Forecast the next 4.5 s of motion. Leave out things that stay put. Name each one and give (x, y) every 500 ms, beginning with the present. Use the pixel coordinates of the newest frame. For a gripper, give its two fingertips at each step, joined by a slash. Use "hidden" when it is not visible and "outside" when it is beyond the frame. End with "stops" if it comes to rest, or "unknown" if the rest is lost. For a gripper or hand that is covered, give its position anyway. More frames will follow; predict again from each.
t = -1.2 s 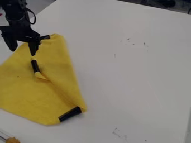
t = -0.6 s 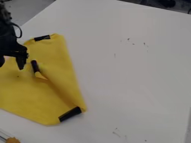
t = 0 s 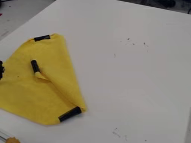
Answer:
yellow cloth with black tape: (40, 81) (40, 81) (40, 81) (40, 82) (40, 84) (46, 80) (51, 76) (53, 75) stops
black robot gripper: (0, 86)/(0, 90) (0, 90)/(0, 93) (0, 89)/(0, 90) (0, 85)/(0, 86) (0, 82)/(0, 83) (22, 70)/(25, 71) (44, 58)/(49, 59) (56, 56)/(68, 56) (62, 59)/(82, 58) (64, 57)/(84, 57)

